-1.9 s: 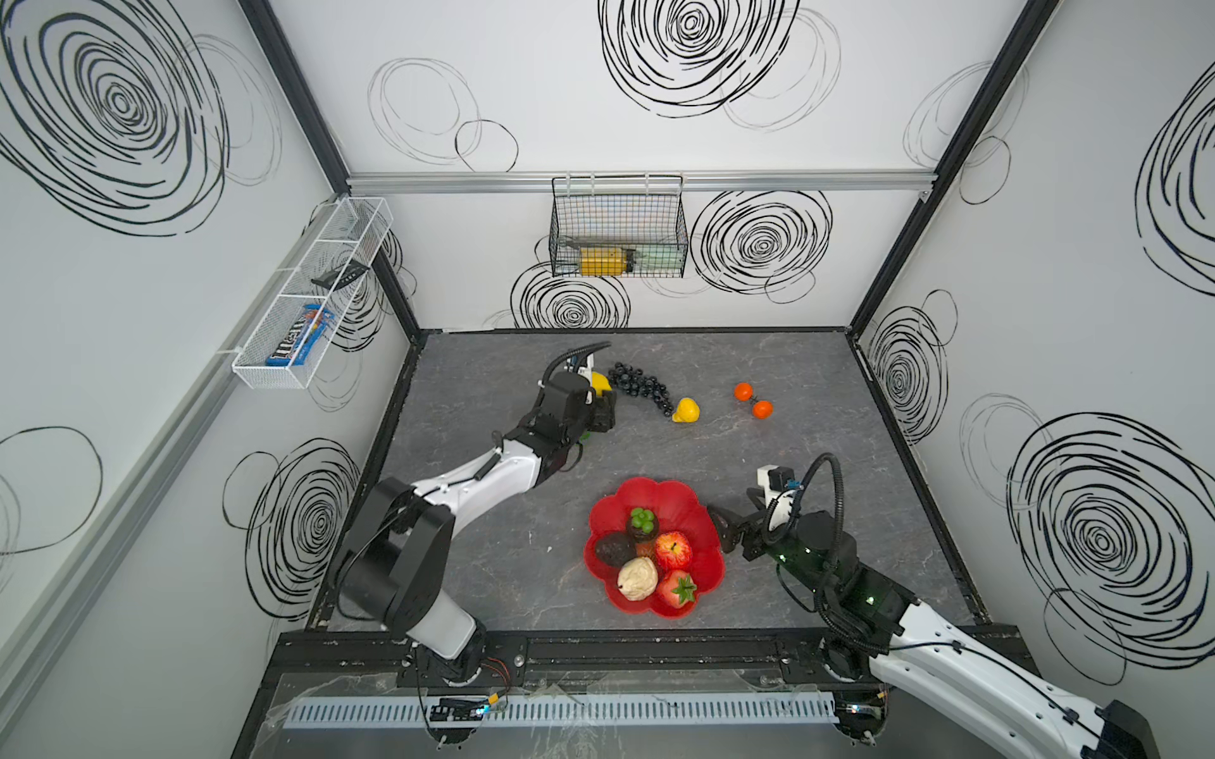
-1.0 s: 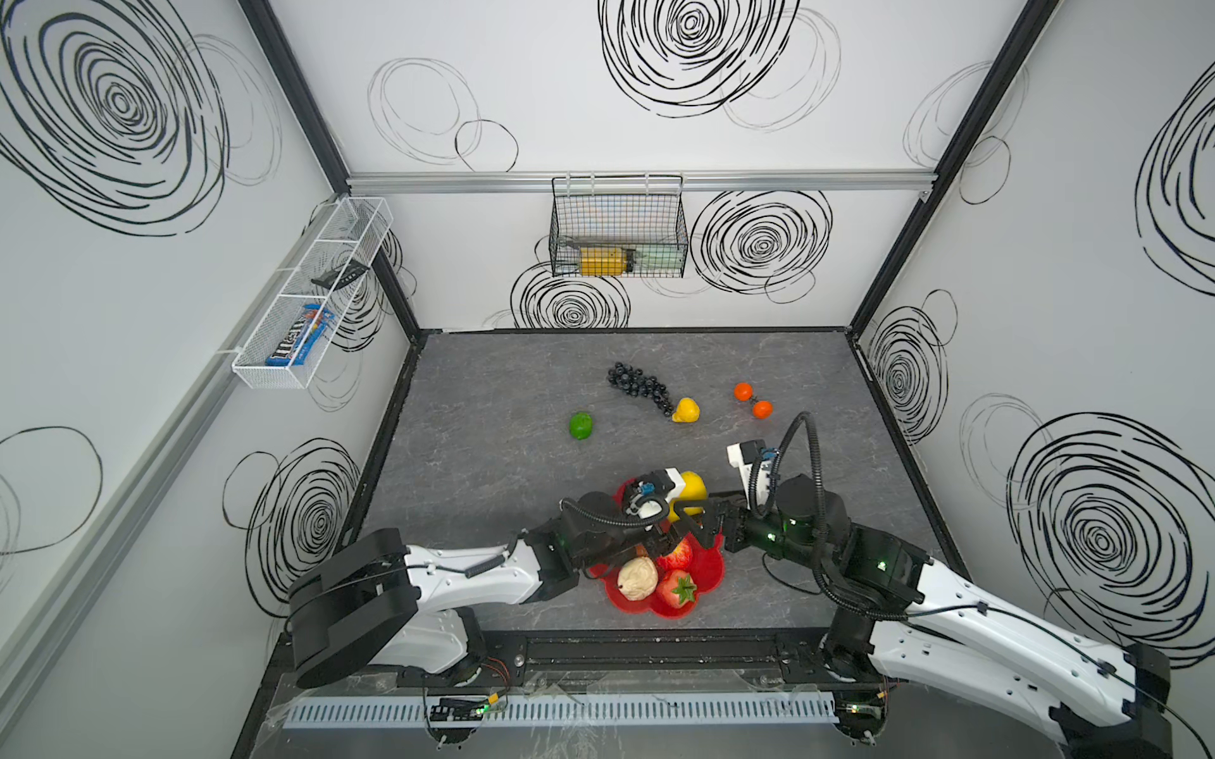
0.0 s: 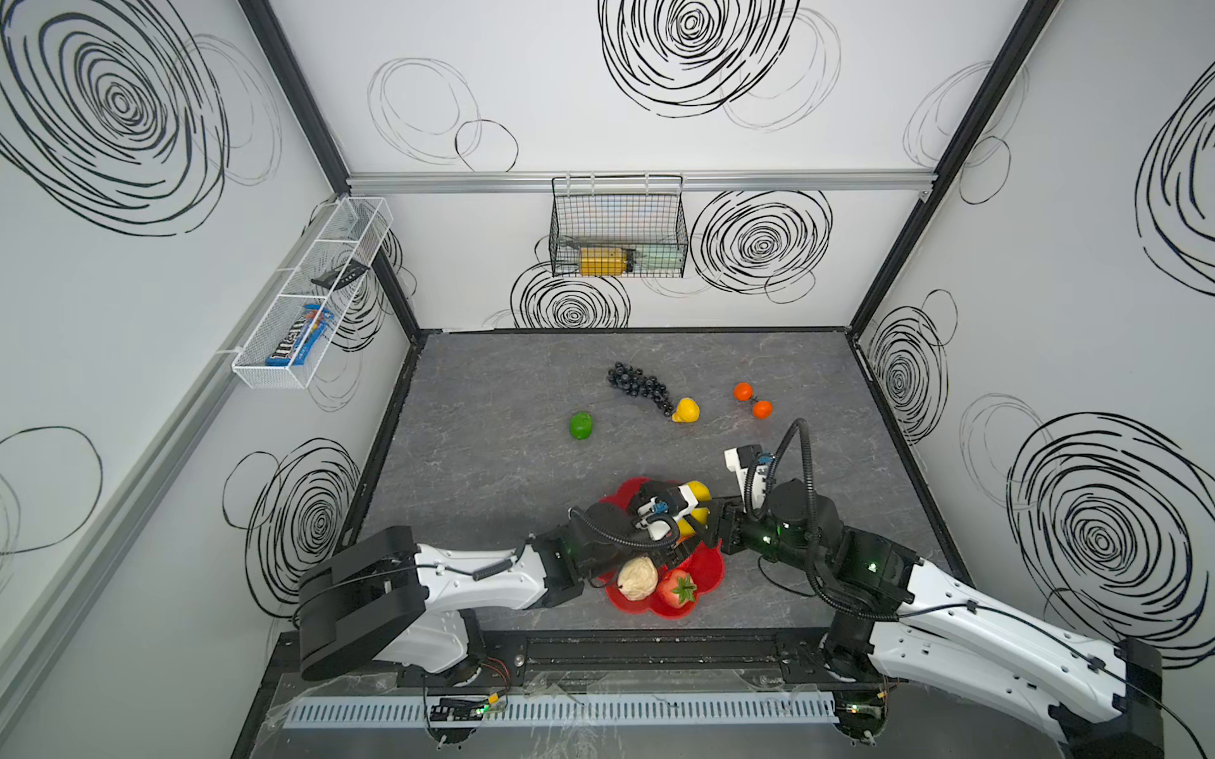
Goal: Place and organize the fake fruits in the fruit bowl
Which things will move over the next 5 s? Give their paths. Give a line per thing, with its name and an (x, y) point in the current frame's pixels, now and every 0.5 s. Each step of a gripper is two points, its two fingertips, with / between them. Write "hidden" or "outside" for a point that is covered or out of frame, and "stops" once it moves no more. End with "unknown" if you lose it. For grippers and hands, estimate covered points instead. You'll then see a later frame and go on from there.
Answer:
left gripper: (681, 499)/(706, 526) (628, 480)/(663, 504) (574, 461)/(619, 483) (554, 454)/(603, 474) (553, 454)/(602, 473) (552, 454)/(601, 471) (551, 454)/(600, 471) (571, 423)/(600, 428) stops
right gripper: (683, 503)/(699, 529) (678, 499)/(693, 524) (672, 495)/(688, 518) (662, 492)/(677, 515) (658, 497)/(675, 518) (656, 502)/(674, 524) (653, 501)/(676, 528) (682, 476)/(698, 512) (721, 484)/(734, 528) (717, 501)/(733, 545) (716, 499)/(731, 545)

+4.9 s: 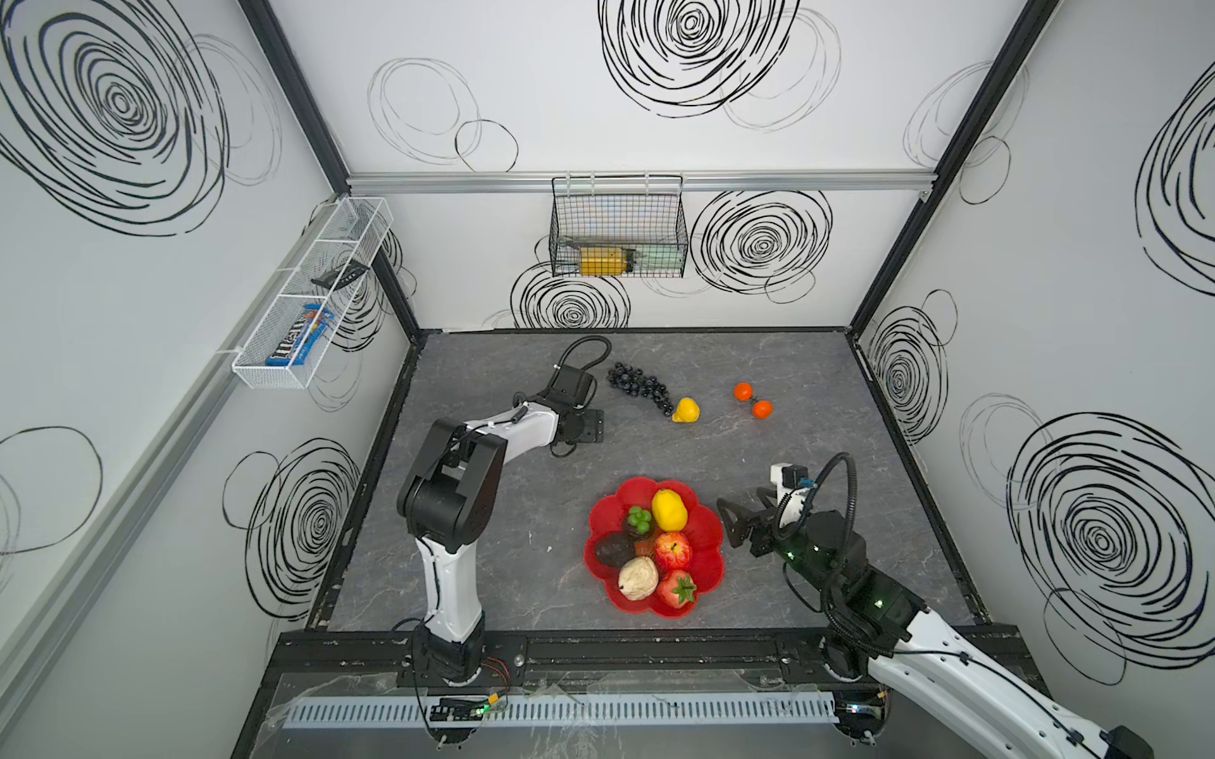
green lime: hidden hidden hidden (645, 447) (658, 484) (664, 495) (668, 503) (668, 505) (678, 496) hidden hidden
left gripper: (577, 417)/(602, 421) (575, 417)/(596, 423) (577, 419)/(600, 423) (633, 437)/(656, 458) (645, 478)/(669, 498) (652, 488)/(677, 507) (656, 495)/(680, 519) (654, 494)/(681, 523) (630, 480)/(666, 523) (581, 472)/(624, 505) (535, 472)/(581, 484)
right gripper: (716, 499)/(731, 545) (716, 499)/(731, 545) (714, 498)/(729, 545) (711, 487)/(729, 527) (702, 480)/(725, 525) (682, 493)/(698, 544) (666, 500)/(688, 539) (662, 503)/(683, 530) (669, 493)/(688, 515) (660, 486)/(679, 509) (622, 501)/(641, 520)

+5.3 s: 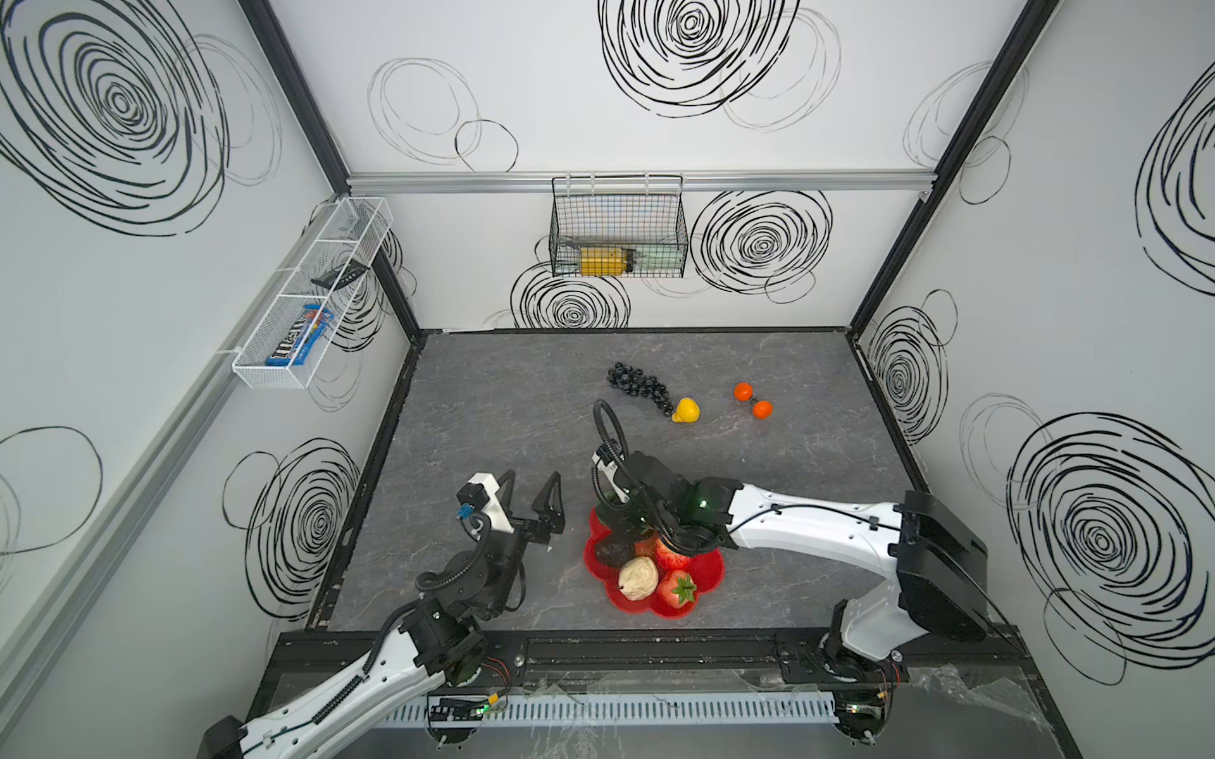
left gripper: (511, 472)/(558, 472) (500, 476)/(546, 471) (498, 476)/(543, 471) (499, 475)/(545, 470) (502, 471)/(548, 467) (505, 466)/(551, 464) (505, 468)/(550, 465) (504, 469)/(548, 465) (509, 471)/(552, 467) (525, 473)/(566, 471) (541, 475)/(580, 476)
right gripper: (602, 509)/(621, 526) (598, 510)/(617, 528) (598, 510)/(619, 531) (597, 505)/(621, 529) (623, 472)/(644, 500) (687, 405)/(692, 432) (694, 394)/(695, 417) (684, 396)/(688, 417) (683, 401)/(691, 420) (688, 407)/(697, 425) (692, 414)/(703, 431)

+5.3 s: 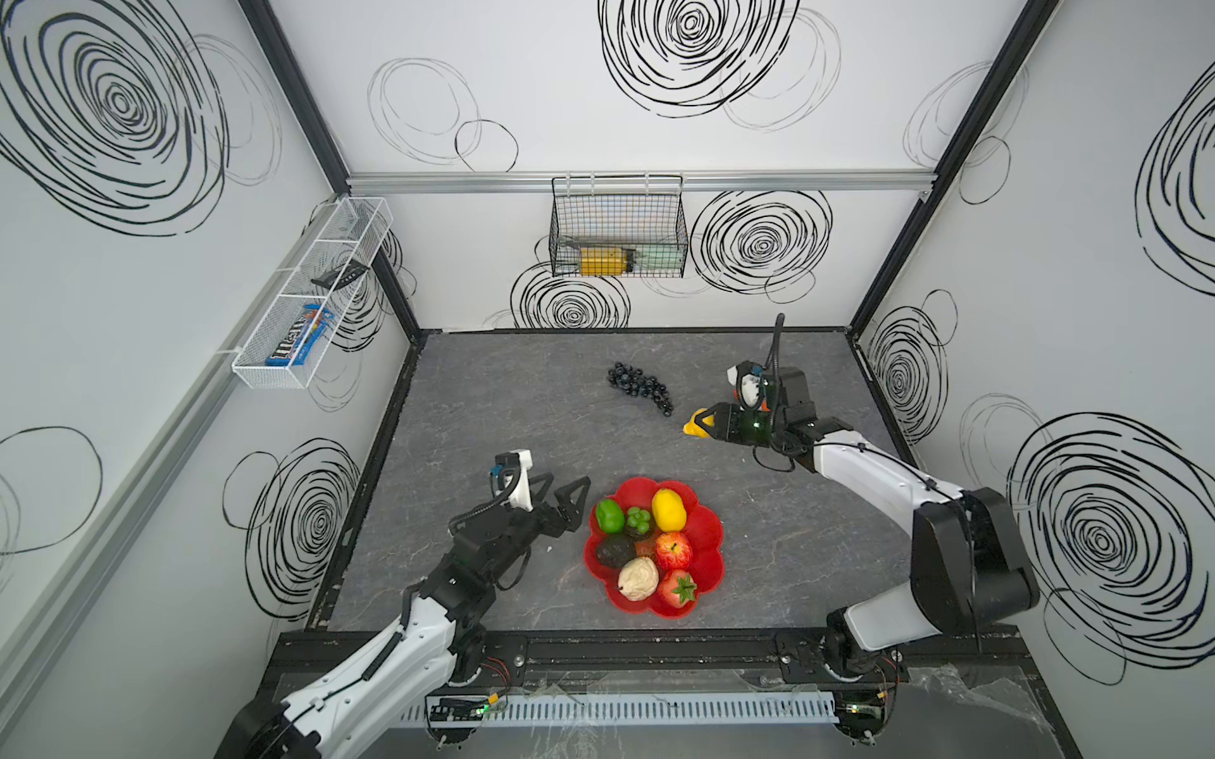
small yellow pear: (699, 423) (662, 456) (640, 488) (638, 491) (636, 491) (641, 490) (648, 476) (630, 476) (625, 477) (626, 481) (632, 487)
left gripper: (551, 476)/(589, 478) (608, 475)/(644, 499) (623, 478)/(657, 507) (623, 484)/(656, 506) (625, 487)/(651, 505) (631, 483)/(659, 498) (637, 467)/(667, 485) (622, 470)/(651, 490) (616, 473)/(643, 493) stops
right gripper: (695, 417)/(706, 435) (658, 451)/(676, 467) (638, 484)/(659, 499) (634, 488)/(657, 503) (634, 488)/(659, 505) (652, 473)/(677, 500) (711, 457)/(733, 500) (715, 481)/(734, 522) (717, 492)/(736, 532) stops

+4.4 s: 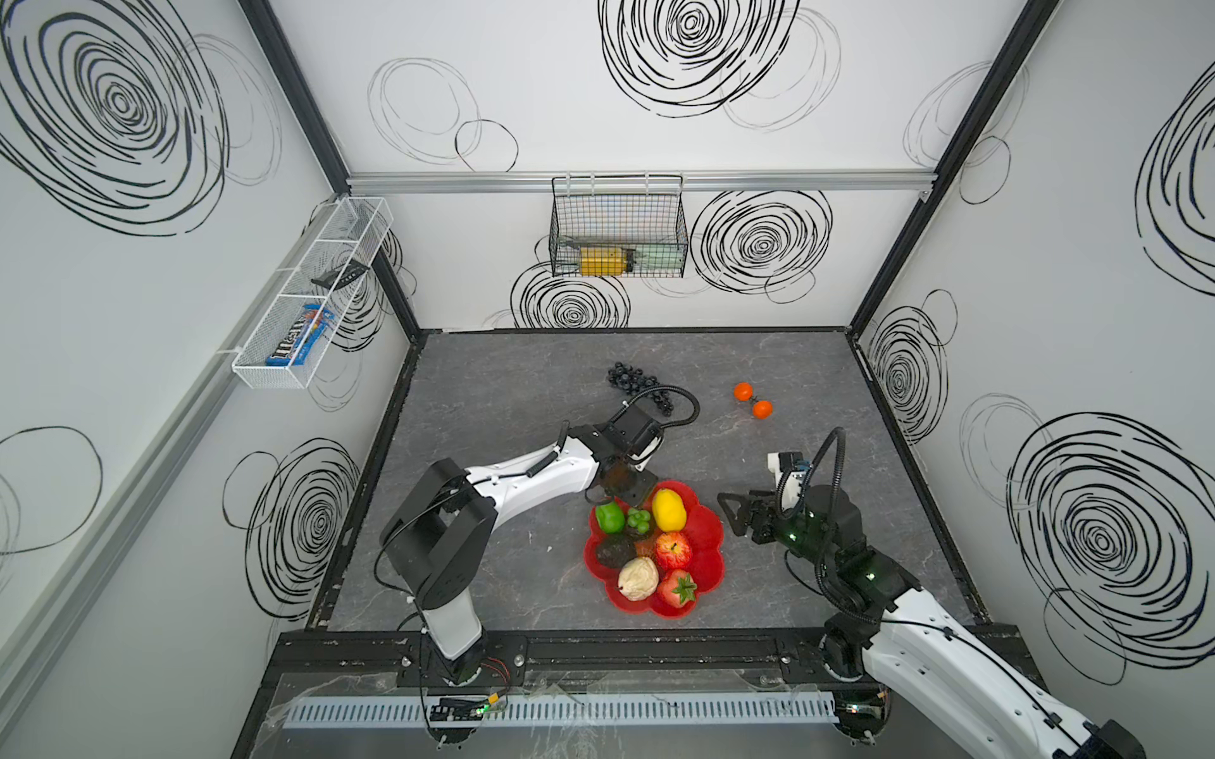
pair of small oranges on a stem: (752, 400) (752, 400) (752, 400) (752, 400) (752, 400) (752, 400) (752, 400) (752, 400) (740, 402) (712, 423) (683, 451)
left gripper: (615, 476)/(642, 495) (615, 480)/(645, 499) (615, 476)/(649, 497) (601, 475)/(632, 482) (570, 476)/(602, 480) (554, 473)/(586, 480) (556, 471)/(587, 478) (556, 471)/(587, 478) (558, 471)/(590, 480) (574, 465)/(605, 473) (592, 465)/(616, 473)
right gripper: (720, 495)/(737, 535) (720, 495)/(737, 535) (718, 495)/(737, 535) (730, 451)/(743, 484) (753, 410)/(760, 433) (759, 398)/(765, 417) (754, 400)/(763, 417) (752, 402)/(759, 414) (740, 398)/(748, 410) (713, 417)/(722, 430) (687, 444)/(697, 457)

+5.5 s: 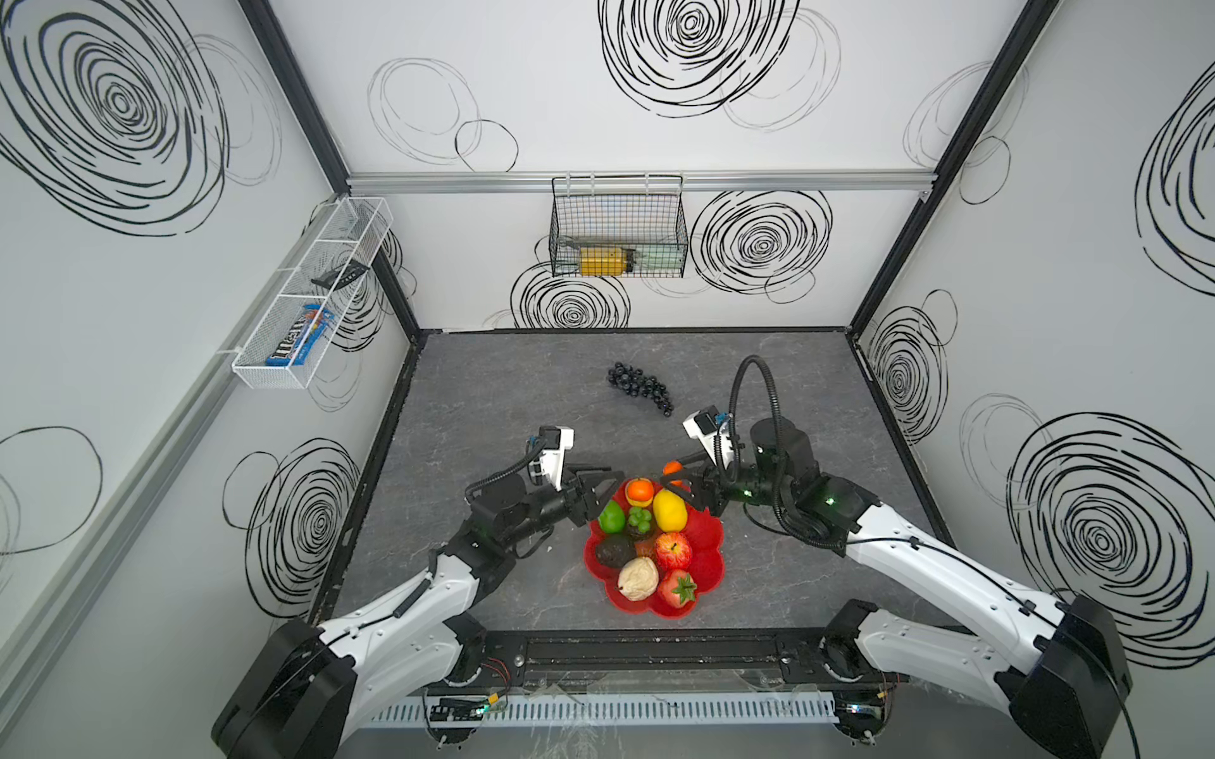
pair of small oranges on a stem: (655, 484) (651, 482) (653, 482) (652, 481) (652, 501) (652, 524) (649, 533) stops
left gripper: (609, 469)/(623, 476) (619, 472)/(626, 478) (623, 474)/(626, 478) (623, 477)/(626, 481) (626, 497)/(629, 503) (628, 521)/(632, 528) (627, 531)/(631, 540) (628, 530)/(634, 544) (599, 489)/(620, 506) (576, 430)/(595, 435) (562, 395)/(581, 393)
right gripper: (663, 476)/(672, 488) (657, 476)/(666, 488) (657, 474)/(666, 488) (658, 480)/(681, 505) (683, 475)/(708, 510) (706, 471)/(727, 511) (704, 471)/(727, 512) (703, 472)/(727, 512) (699, 455)/(720, 491) (689, 416)/(704, 440) (683, 393)/(695, 410)

